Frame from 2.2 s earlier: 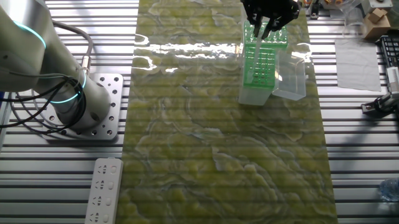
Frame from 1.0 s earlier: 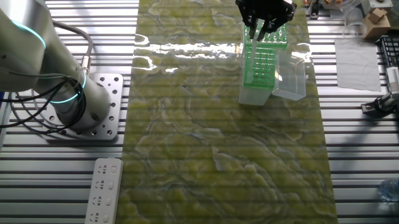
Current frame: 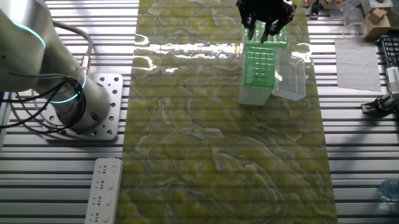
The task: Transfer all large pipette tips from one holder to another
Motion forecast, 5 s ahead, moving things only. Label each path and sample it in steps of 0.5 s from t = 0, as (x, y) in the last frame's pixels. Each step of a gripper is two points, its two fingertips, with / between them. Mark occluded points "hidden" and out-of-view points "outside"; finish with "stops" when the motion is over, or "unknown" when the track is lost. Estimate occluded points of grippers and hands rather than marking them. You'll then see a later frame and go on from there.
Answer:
gripper: (254, 38)/(261, 40) (258, 26)/(265, 29) (268, 22)/(273, 27) (276, 25)/(277, 27) (277, 26)/(277, 26) (278, 26)/(278, 26) (297, 26)/(299, 32) (291, 29)/(292, 35) (291, 29)/(292, 35) (289, 30)/(290, 35) (287, 31)/(288, 36)

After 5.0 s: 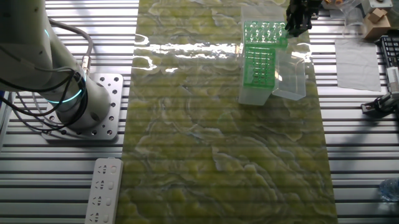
clear large pipette tip: (279, 48) (279, 48) (281, 43) (284, 33) (287, 23) (288, 18) (284, 23) (266, 40) (264, 43) stops
gripper: (287, 31)/(288, 36) (286, 32)/(286, 37) (288, 29)/(289, 31) (291, 13)/(292, 15) (295, 6)/(296, 8) outside/(301, 2) (291, 12)/(292, 15) (272, 29)/(274, 31) (273, 30)/(274, 33) stops

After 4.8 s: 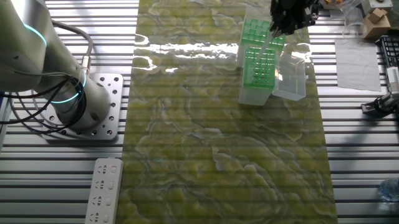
clear large pipette tip: (265, 45) (264, 45) (262, 46) (259, 48) (258, 48) (255, 54) (254, 60) (252, 65) (251, 70) stops
gripper: (273, 32)/(275, 35) (272, 32)/(273, 34) (270, 32)/(271, 35) (267, 34)/(268, 37) (265, 36)/(267, 39) (263, 41)/(265, 44) (263, 41)/(266, 46) (269, 28)/(275, 40) (286, 26)/(289, 32) (291, 23)/(293, 29) (287, 24)/(288, 30)

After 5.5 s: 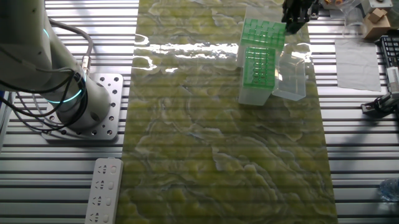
clear large pipette tip: (271, 42) (271, 42) (271, 42) (272, 39) (274, 35) (277, 30) (284, 23) (291, 15) (293, 13) (284, 32) (273, 39)
gripper: (284, 25)/(285, 32) (281, 27)/(282, 34) (278, 29)/(279, 34) (279, 29)/(279, 31) (281, 23)/(281, 25) (284, 18)/(285, 20) (295, 8)/(296, 11) (302, 0)/(303, 3) (304, 2)/(305, 5) (292, 20)/(294, 23) (284, 26)/(286, 29)

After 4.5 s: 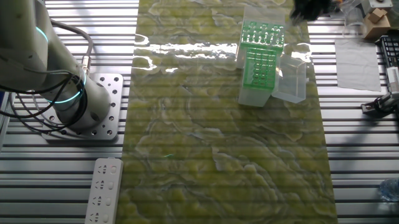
clear large pipette tip: (284, 32) (273, 39) (268, 42) (268, 42) (266, 43) (265, 45) (260, 53) (256, 60) (252, 67) stops
gripper: (292, 20)/(294, 23) (284, 26)/(286, 29) (280, 28)/(281, 31) (280, 28)/(281, 31) (278, 28)/(279, 31) (276, 30)/(277, 33) (273, 33)/(274, 36) (269, 33)/(273, 39) (280, 19)/(285, 32) stops

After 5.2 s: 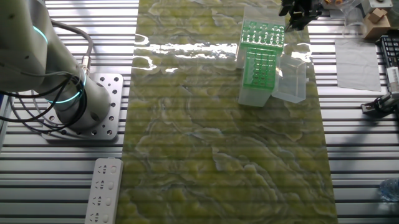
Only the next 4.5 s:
gripper: (282, 18)/(286, 30) (282, 18)/(286, 31) (283, 26)/(286, 35) (284, 30)/(284, 30) (278, 31)/(278, 36) (275, 33)/(276, 39) (275, 33)/(275, 39) (272, 34)/(272, 39) (269, 34)/(269, 40) (270, 33)/(270, 35)

